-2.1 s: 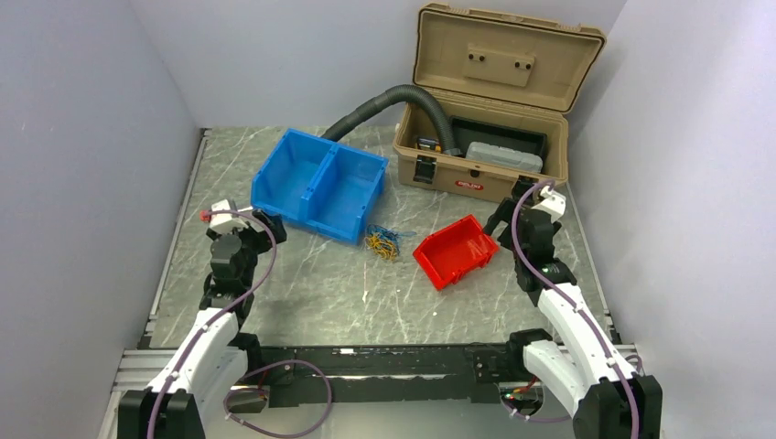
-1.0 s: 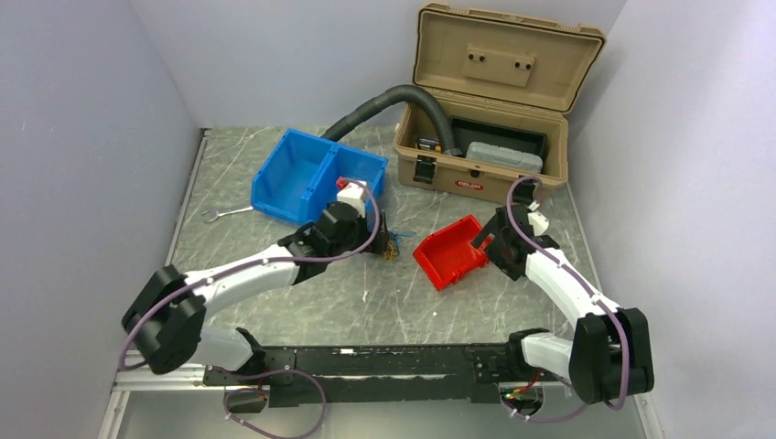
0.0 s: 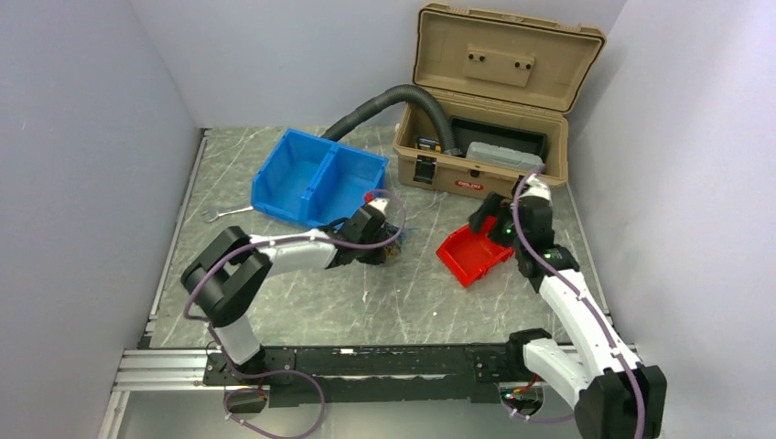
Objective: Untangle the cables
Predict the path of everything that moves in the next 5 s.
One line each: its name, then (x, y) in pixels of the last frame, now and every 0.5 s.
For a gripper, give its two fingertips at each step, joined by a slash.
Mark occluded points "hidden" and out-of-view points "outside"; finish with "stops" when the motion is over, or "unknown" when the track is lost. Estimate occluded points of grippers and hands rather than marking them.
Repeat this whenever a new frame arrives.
yellow cable: (387, 250) (388, 267) (389, 272) (388, 273) (377, 267) (356, 258) (344, 259) (347, 261) stops
blue cable: (394, 239) (397, 257) (397, 260) (396, 259) (392, 256) (380, 252) (365, 255) stops
thin black cable: (392, 245) (392, 265) (392, 267) (391, 267) (383, 262) (366, 258) (352, 261) (353, 261) (351, 258) (354, 257) (356, 255)
robot's left gripper: (385, 257)/(385, 257) (386, 272)/(389, 274) (369, 263)/(384, 268) (377, 261)/(385, 263) (349, 261)/(349, 261) (290, 254)/(290, 254) (306, 261)/(307, 261) (320, 264)/(341, 265) (339, 266)/(340, 266) (317, 259)/(317, 259) (290, 263)/(290, 263)
robot's right gripper: (471, 218)/(501, 229) (410, 243)/(434, 239) (401, 266)/(420, 260) (409, 266)/(409, 266) (435, 240)/(435, 240) (486, 221)/(486, 221) (409, 234)/(432, 229) (375, 252)/(392, 248) (366, 254)/(373, 254) (421, 229)/(422, 229) (475, 224)/(475, 224)

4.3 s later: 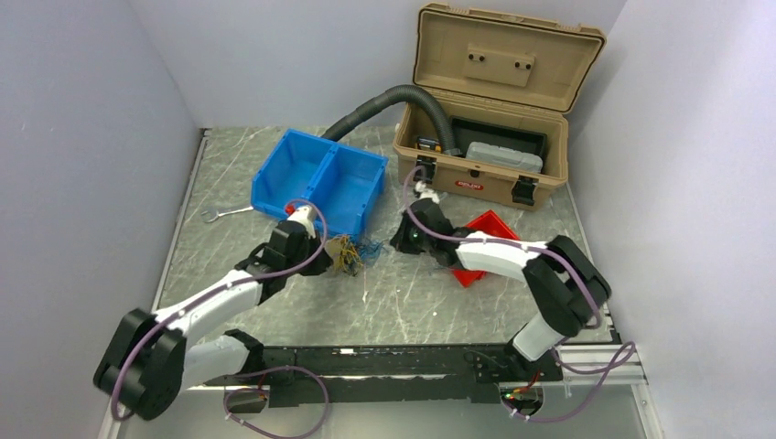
yellow cable: (346, 256) (350, 256) (354, 257) (353, 261) (351, 266) (352, 270) (369, 266) (378, 262) (380, 265) (383, 264) (391, 262)
blue cable: (366, 251) (366, 251) (366, 251) (371, 250) (376, 249) (381, 248) (382, 248) (385, 244) (385, 247) (390, 246) (402, 242)
thin black cable: (353, 257) (355, 255) (357, 254) hidden hidden hidden (376, 260) (382, 255) (381, 258) (386, 257) (396, 253)
robot's left gripper: (331, 260)/(331, 260) (291, 258)/(291, 258) (299, 264)/(316, 262) (335, 258)/(354, 260) (347, 257)/(372, 258) (360, 274)/(360, 274) (372, 279)/(372, 279) (380, 276)/(380, 276) (383, 277)/(383, 277) (378, 268)/(387, 280) (355, 249)/(371, 260)
robot's right gripper: (391, 242)/(392, 242) (473, 223)/(473, 223) (419, 229)/(445, 228) (383, 243)/(403, 238) (408, 235)/(430, 233) (413, 236)/(435, 235) (399, 252)/(418, 245) (393, 256)/(410, 248) (385, 262)/(396, 256) (383, 254)/(384, 254) (404, 250)/(404, 250)

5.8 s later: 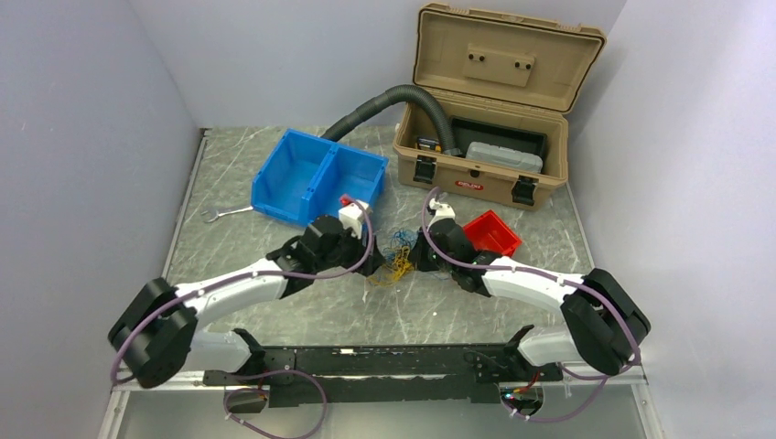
yellow cable: (394, 267) (389, 274) (375, 267) (357, 267) (351, 273) (352, 278) (356, 270) (364, 252) (376, 279) stops
blue cable: (403, 243) (402, 246) (387, 250) (376, 252) (368, 257) (365, 261) (366, 258) (366, 254) (367, 256) stops
thin black cable: (398, 255) (396, 259) (381, 258) (363, 261) (357, 266) hidden hidden (367, 249) (370, 265) stops
robot's left gripper: (366, 250)/(384, 259) (394, 255)/(398, 256) (358, 250)/(358, 250) (329, 247)/(329, 247) (337, 256)/(337, 256) (344, 258)/(344, 258) (332, 257)/(332, 257) (298, 252)/(298, 252) (320, 265)/(338, 266) (331, 261)/(357, 263) (352, 278)/(354, 278)
robot's right gripper: (409, 255)/(409, 255) (404, 259)/(404, 259) (426, 252)/(426, 252) (437, 246)/(437, 246) (399, 251)/(420, 246) (356, 272)/(376, 261) (365, 266)/(385, 263) (423, 247)/(442, 250) (384, 255)/(408, 246) (375, 275)/(395, 267) (388, 272)/(398, 269)

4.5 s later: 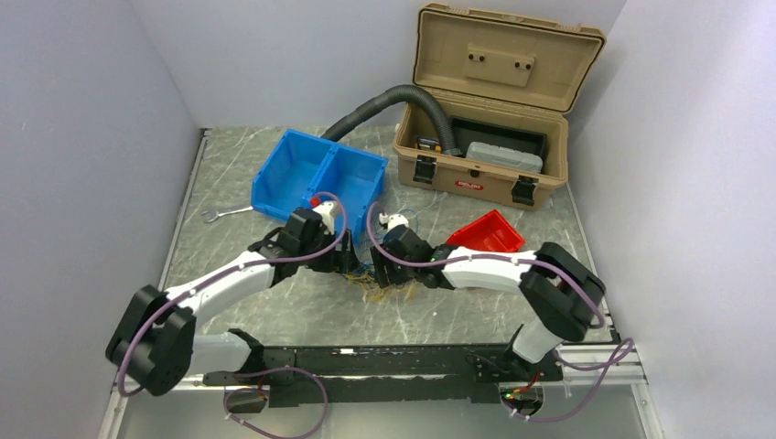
yellow cable: (378, 284) (378, 281) (355, 268) (360, 282) (366, 292) (364, 291) (362, 290) (369, 279) (372, 269) stops
blue cable: (367, 260) (365, 261) (360, 250) (361, 265) (360, 277) (359, 274) (351, 270) (341, 264) (335, 266) (330, 271) (326, 274)
thin black cable: (369, 269) (368, 266) (351, 258) (357, 270) (363, 278) (362, 276) (359, 271) (355, 264) (351, 263) stops
robot's left gripper: (333, 262)/(359, 265) (351, 278)/(352, 278) (309, 260)/(309, 260) (350, 272)/(356, 274) (320, 248)/(349, 254) (333, 263)/(361, 271) (345, 278)/(346, 278) (292, 263)/(292, 263) (299, 263)/(323, 260) (340, 258)/(363, 265) (353, 266)/(374, 272)
robot's right gripper: (376, 278)/(395, 270) (391, 271)/(401, 268) (434, 250)/(446, 251) (371, 272)/(392, 258) (373, 272)/(394, 260) (378, 284)/(405, 276) (392, 285)/(419, 282) (430, 268)/(455, 271) (413, 254)/(434, 253) (395, 261)/(412, 258) (389, 271)/(399, 268)

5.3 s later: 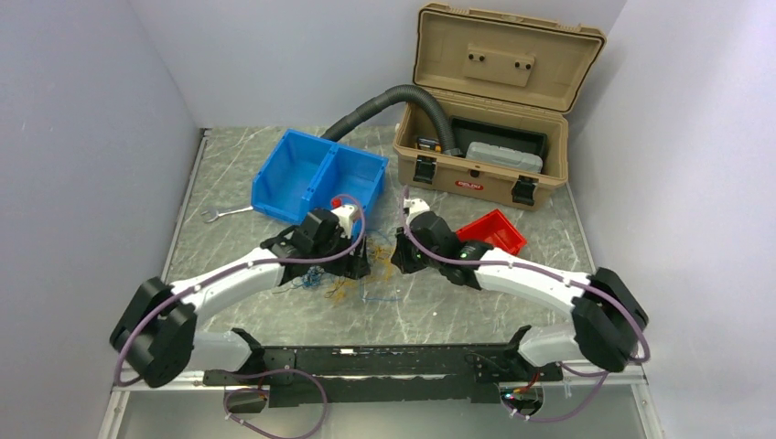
yellow cable: (366, 270) (366, 263) (368, 260) (370, 261) (367, 267) (366, 267) (368, 266) (377, 253) (400, 232) (417, 243) (413, 244)
blue cable: (325, 275) (325, 275) (325, 276) (325, 279) (326, 281) (327, 282) (329, 283) (332, 282) (337, 278) (356, 269) (357, 269)
thin black cable: (348, 268) (346, 269) (346, 270) (346, 271) (346, 273) (346, 273) (348, 274) (353, 270) (364, 259) (377, 255) (380, 254)
robot's left gripper: (348, 265)/(369, 271) (348, 239)/(369, 252) (355, 238)/(374, 254) (360, 231)/(378, 252) (363, 234)/(377, 258) (367, 240)/(380, 265) (372, 246)/(383, 265) (369, 262)/(373, 267) (361, 265)/(365, 269) (338, 258)/(342, 260) (347, 250)/(362, 263)
robot's right gripper: (393, 259)/(393, 259) (390, 243)/(391, 242) (394, 236)/(395, 236) (395, 236)/(395, 236) (381, 248)/(382, 248) (380, 250)/(380, 250) (379, 251)/(379, 251) (396, 220)/(397, 220) (467, 179)/(467, 179) (503, 197)/(503, 197) (464, 203)/(464, 203)

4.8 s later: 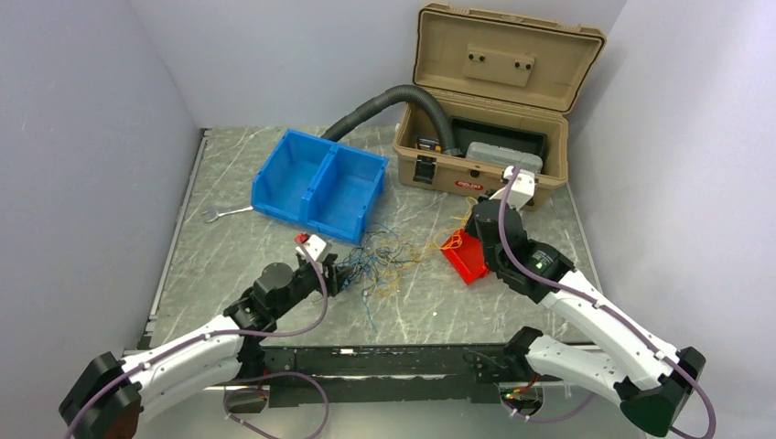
yellow cable: (420, 249) (402, 237) (393, 241) (389, 248) (387, 253) (386, 257) (381, 257) (379, 260) (381, 252) (396, 251) (393, 258)
robot's left gripper: (338, 256)/(352, 266) (358, 238)/(374, 253) (371, 200)/(387, 218) (379, 202)/(393, 221) (381, 201)/(395, 219) (387, 207)/(387, 207) (370, 206)/(370, 206) (367, 212)/(367, 212) (322, 201)/(322, 201) (282, 212)/(282, 212) (269, 212)/(269, 212)
robot's right gripper: (476, 206)/(477, 206) (439, 179)/(440, 179) (406, 182)/(407, 182) (396, 195)/(396, 195) (386, 212)/(386, 212) (379, 216)/(389, 208) (387, 238)/(407, 222) (369, 245)/(386, 224) (396, 225)/(396, 225) (429, 226)/(429, 227) (414, 240)/(439, 238)

